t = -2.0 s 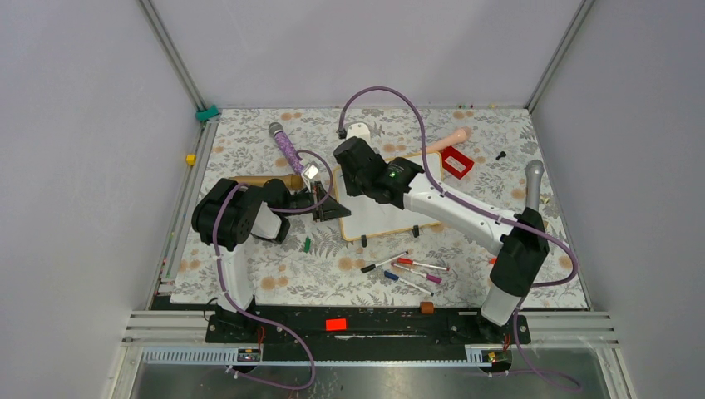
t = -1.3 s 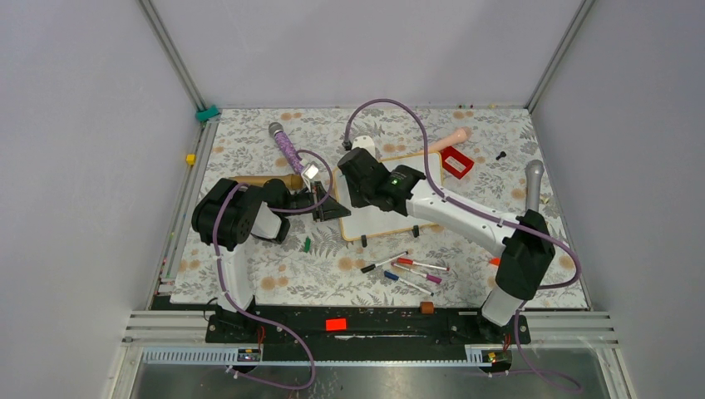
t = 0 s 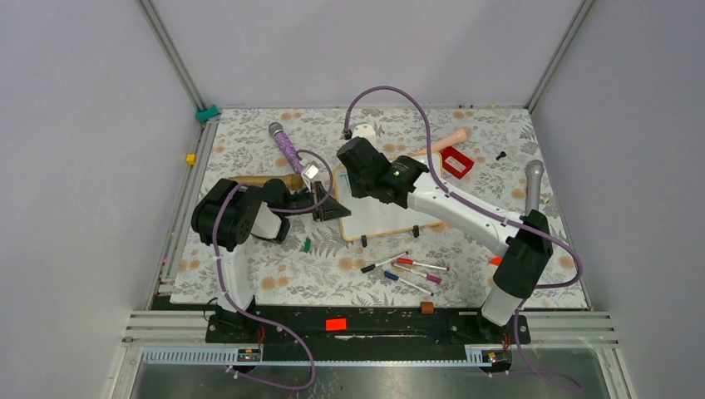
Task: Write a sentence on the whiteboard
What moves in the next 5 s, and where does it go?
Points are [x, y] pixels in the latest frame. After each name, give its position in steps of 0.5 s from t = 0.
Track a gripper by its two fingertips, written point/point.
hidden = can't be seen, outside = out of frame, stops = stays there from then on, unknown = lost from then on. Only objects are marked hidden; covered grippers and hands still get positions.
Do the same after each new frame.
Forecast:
robot's right gripper: [357, 184]/[360, 183] [360, 186]/[363, 185] [359, 184]/[362, 183] [357, 185]/[360, 184] [360, 190]/[363, 189] [363, 186]/[366, 185] [360, 181]/[363, 180] [357, 182]/[360, 181] [370, 181]/[373, 180] stops

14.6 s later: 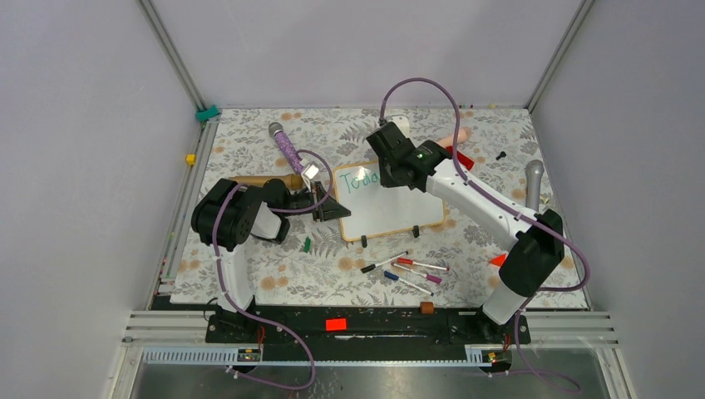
robot's right gripper: [390, 178]/[393, 178] [391, 170]/[394, 170] [393, 189]/[396, 189] [387, 188]/[390, 188] [404, 191]/[407, 190] [414, 185]/[417, 184] [418, 183]/[421, 182] [417, 183]/[420, 183] [408, 182]/[411, 182] [398, 176]/[401, 176] [399, 171]/[402, 171]

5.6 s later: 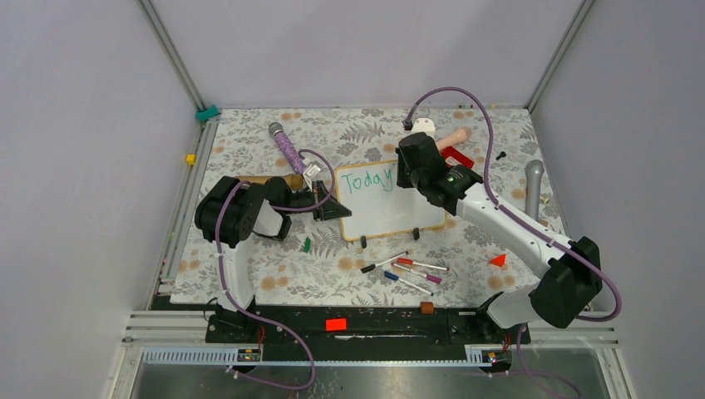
robot's right gripper: [401, 171]/[404, 171] [407, 172]/[410, 171] [408, 176]/[411, 176] [408, 174]/[411, 174] [402, 176]/[405, 176] [407, 180]/[410, 180] [408, 183]/[411, 183] [404, 184]/[407, 184] [403, 196]/[405, 195] [387, 207]/[390, 207] [367, 202]/[370, 201]

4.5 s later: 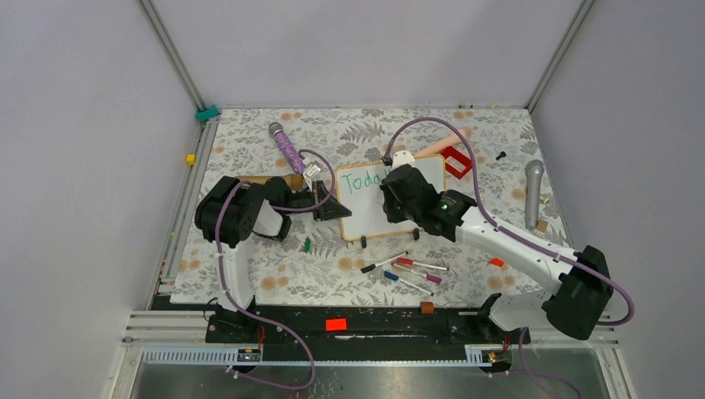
robot's right gripper: [386, 207]/[388, 206] [366, 201]/[369, 200] [362, 199]/[365, 198] [365, 199]/[368, 198] [364, 198]/[367, 197] [364, 205]/[367, 204] [364, 212]/[367, 211] [365, 217]/[367, 216] [365, 210]/[367, 209] [362, 204]/[365, 203] [364, 203]/[367, 202]

